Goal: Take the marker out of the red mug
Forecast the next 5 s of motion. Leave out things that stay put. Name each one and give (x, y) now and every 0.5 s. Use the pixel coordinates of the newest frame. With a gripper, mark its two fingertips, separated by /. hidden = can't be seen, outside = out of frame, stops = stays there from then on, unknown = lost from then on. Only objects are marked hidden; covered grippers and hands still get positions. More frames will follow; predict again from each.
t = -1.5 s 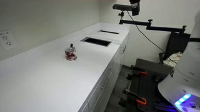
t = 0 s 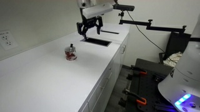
black-capped marker: (71, 50) (71, 50) (71, 50) (71, 50) (71, 50) (71, 50) (71, 50) (71, 51) (70, 49) (72, 45) (84, 45)
gripper: (98, 34)/(86, 39) (88, 35)/(77, 41) (88, 34)/(77, 40) (84, 43)/(73, 47) (82, 45)/(72, 47) (77, 46)/(69, 47) (75, 47)/(69, 48) (73, 49)/(68, 49) (71, 48)/(69, 48) (72, 40)/(71, 41) (86, 40)/(84, 41)

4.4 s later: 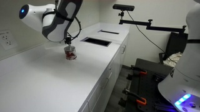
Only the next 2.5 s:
black-capped marker: (70, 46) (82, 43) (92, 52) (90, 54) (88, 57) (87, 58)
gripper: (70, 43)/(69, 43) (83, 39)/(81, 39) (92, 50)/(91, 51) (93, 53)/(90, 54) (96, 53)/(87, 54) unknown

